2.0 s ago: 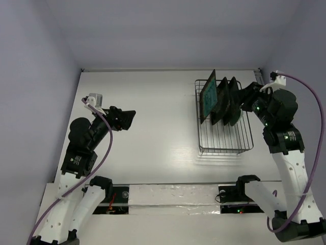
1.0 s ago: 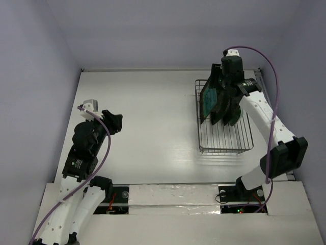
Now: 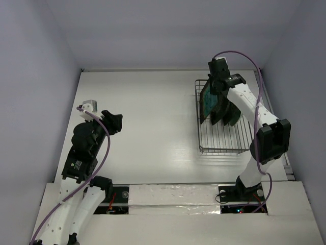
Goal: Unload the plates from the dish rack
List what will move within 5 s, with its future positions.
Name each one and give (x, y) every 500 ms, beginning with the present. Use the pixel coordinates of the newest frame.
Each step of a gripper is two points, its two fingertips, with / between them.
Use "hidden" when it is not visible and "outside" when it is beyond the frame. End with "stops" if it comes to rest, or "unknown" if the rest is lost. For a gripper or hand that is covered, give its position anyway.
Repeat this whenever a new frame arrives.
teal square plate with brown rim: (208, 96) (214, 91) (189, 68) (143, 93) (140, 102) (140, 106) stops
black floral square plate: (220, 101) (220, 101) (220, 101) (220, 101) (220, 101) (220, 101) (220, 101) (220, 101) (220, 101) (221, 98) (225, 90)
right gripper: (210, 91)/(213, 92) (214, 84)/(217, 85) (201, 73)/(202, 76) (153, 89)/(155, 92) (149, 98)/(151, 101) (147, 101)/(155, 105) (158, 95)/(161, 101) (216, 86)/(222, 91) (224, 90)/(228, 93) (223, 92)/(226, 93) (229, 85)/(232, 87)

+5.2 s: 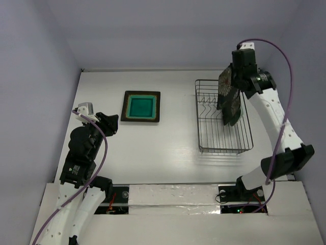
black floral square plate: (227, 86) (186, 82) (147, 97) (143, 101) (142, 104) stops
black floral square plate: (231, 101) (231, 101) (231, 101) (231, 101) (231, 101) (231, 101) (231, 101) (231, 101) (231, 101) (232, 98) (224, 92)
right gripper: (232, 83)/(234, 84) (199, 88)/(201, 90) (162, 98)/(163, 100) (157, 101)/(159, 103) (154, 100)/(157, 104) (151, 95)/(158, 103) (167, 98)/(171, 104) (224, 85)/(229, 91) (228, 95)/(232, 96) (231, 94)/(233, 95) (227, 89)/(229, 91)

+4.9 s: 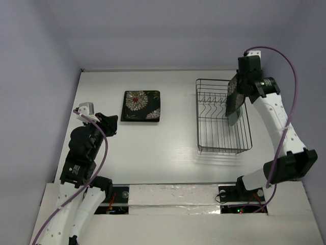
black floral square plate: (236, 92) (178, 89) (144, 100) (142, 100) (144, 102) (144, 104) stops
right gripper: (237, 89)/(240, 90) (186, 89)/(189, 91) (156, 99)/(158, 102) (152, 99)/(156, 104) (150, 93)/(158, 103) (151, 101)/(157, 107) (155, 103)/(158, 108) (171, 99)/(175, 106) (228, 99)/(234, 103) (228, 99)/(233, 100) (230, 99)/(232, 100)

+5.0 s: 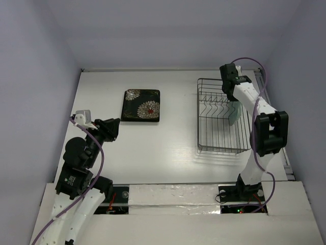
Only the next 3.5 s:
pale green rectangular plate: (234, 104) (241, 93) (182, 95) (152, 136) (154, 146) (157, 146) stops
left gripper: (119, 118)/(121, 119) (119, 118)/(121, 119) (119, 117)/(121, 119) (120, 117)/(121, 118) (120, 117)/(121, 118) (117, 117)/(122, 118) (103, 114)/(123, 115) (94, 106)/(114, 105)
right gripper: (230, 100)/(232, 101) (236, 90)/(238, 91) (192, 96)/(193, 100) (159, 130)/(161, 132) (159, 140)/(164, 140) (165, 136)/(174, 137) (193, 107)/(201, 122) (247, 96)/(244, 118)

